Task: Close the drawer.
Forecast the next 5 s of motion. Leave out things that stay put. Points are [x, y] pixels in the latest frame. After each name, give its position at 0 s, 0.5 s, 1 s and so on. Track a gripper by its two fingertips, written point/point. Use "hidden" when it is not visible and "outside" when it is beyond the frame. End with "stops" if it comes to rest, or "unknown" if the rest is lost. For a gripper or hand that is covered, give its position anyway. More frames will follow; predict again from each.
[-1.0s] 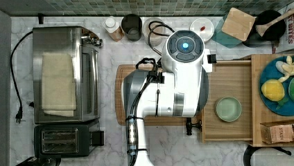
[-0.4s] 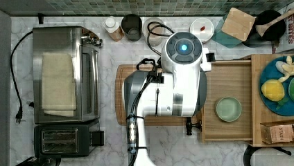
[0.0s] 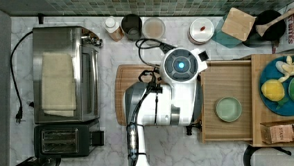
wooden drawer with black handle: [224, 101] [224, 101] [224, 101] [224, 101] [224, 101] [227, 101] [243, 101] [261, 101] [273, 100] stops
small green bowl: [228, 109] [228, 109] [228, 109] [228, 109] [228, 109] [231, 109] [246, 109] hidden hidden hidden hidden
gripper: [173, 76]/[169, 74] [165, 81]/[161, 81] [159, 86]/[155, 86] [163, 96]/[159, 96] [173, 98]/[170, 98] [189, 99]/[186, 99] [204, 98]/[201, 99] [223, 97]/[219, 97] [235, 96]/[231, 97] stops

